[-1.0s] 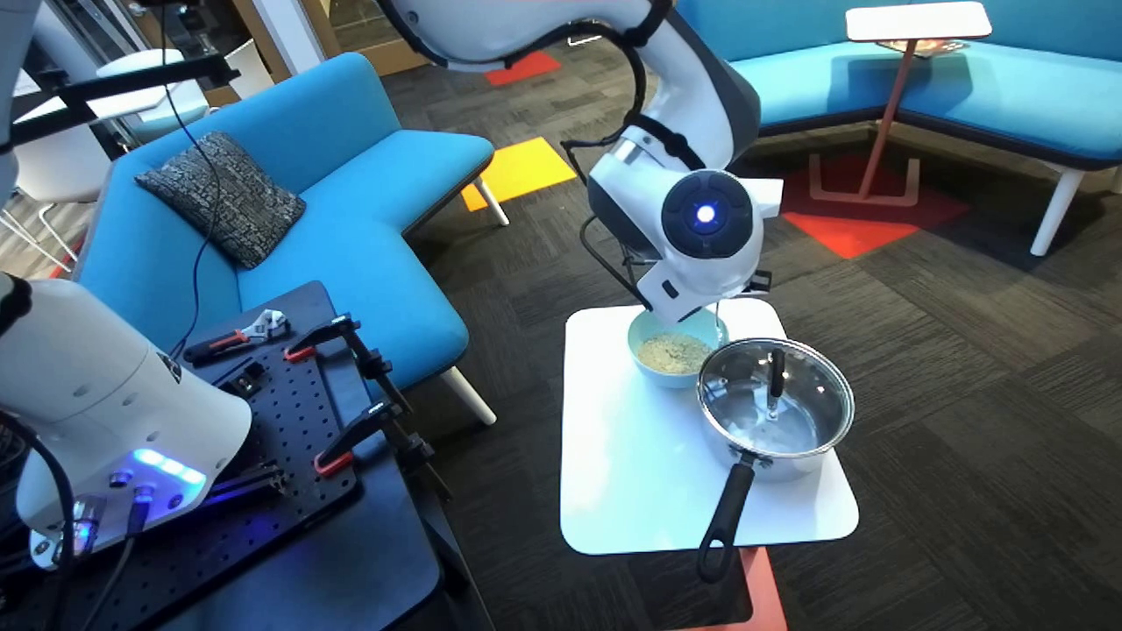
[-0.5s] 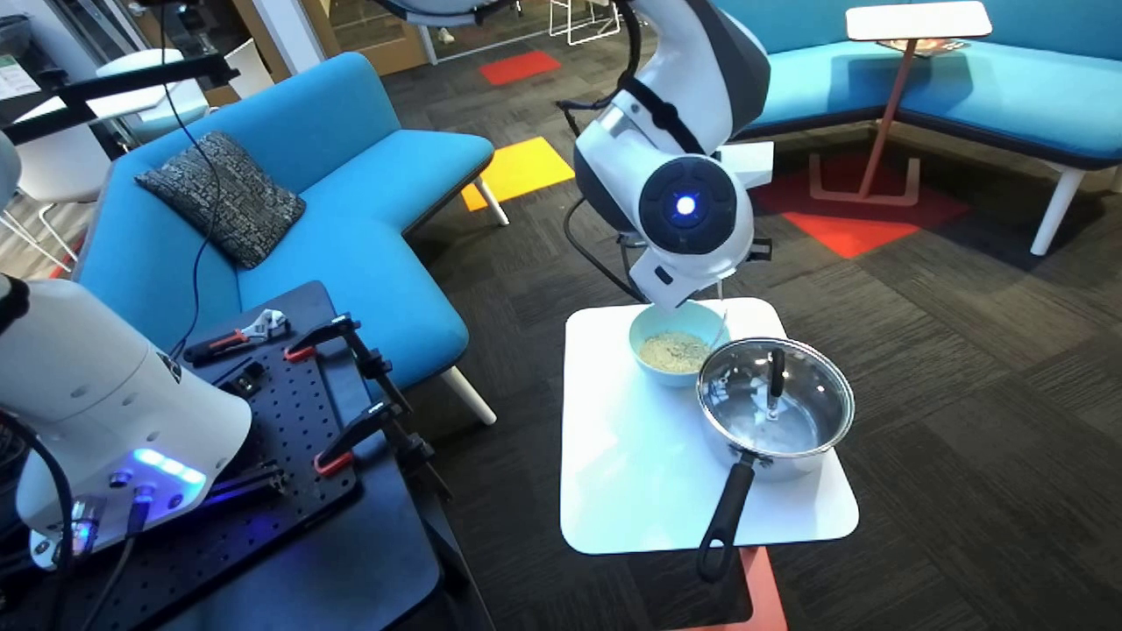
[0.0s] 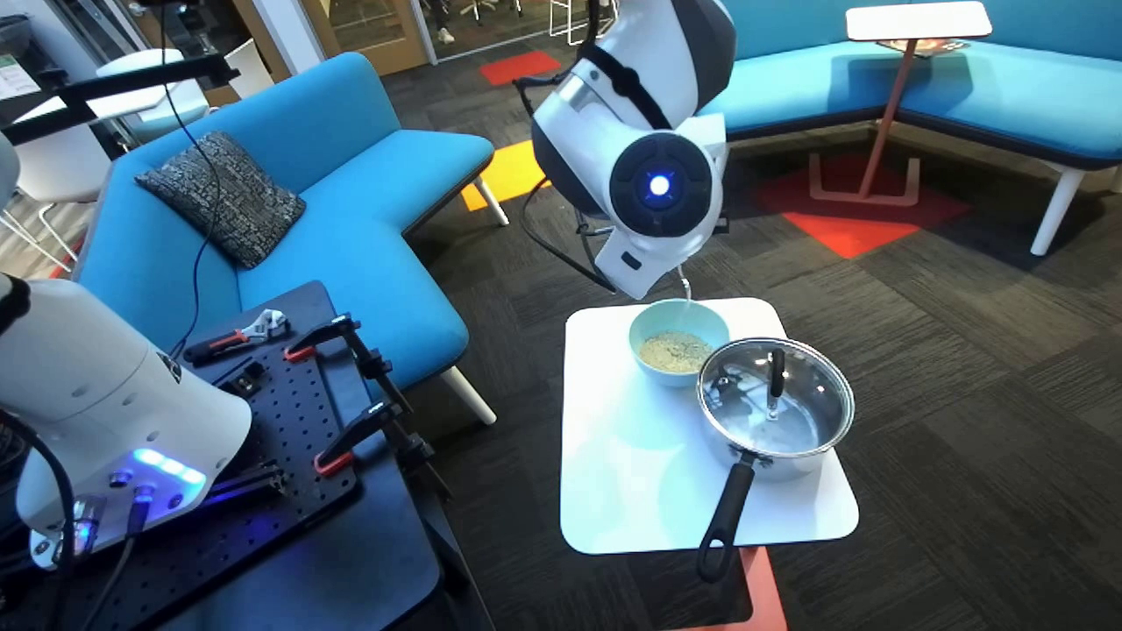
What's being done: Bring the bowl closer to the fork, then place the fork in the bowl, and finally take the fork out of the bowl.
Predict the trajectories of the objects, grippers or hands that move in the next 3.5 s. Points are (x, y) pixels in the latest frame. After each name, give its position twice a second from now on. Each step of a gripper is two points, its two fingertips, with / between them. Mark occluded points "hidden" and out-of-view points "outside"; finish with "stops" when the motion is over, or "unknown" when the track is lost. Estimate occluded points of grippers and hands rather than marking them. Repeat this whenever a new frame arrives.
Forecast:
silver fork: (684, 282) (603, 300) (591, 359) (593, 402) (605, 431) (617, 429) stops
gripper: (674, 238)/(678, 238) (594, 256)/(597, 256) (580, 319)/(584, 318) (587, 372)/(591, 372) (599, 399)/(603, 399) (599, 397)/(636, 398) (590, 385)/(652, 384) (586, 357)/(655, 351)

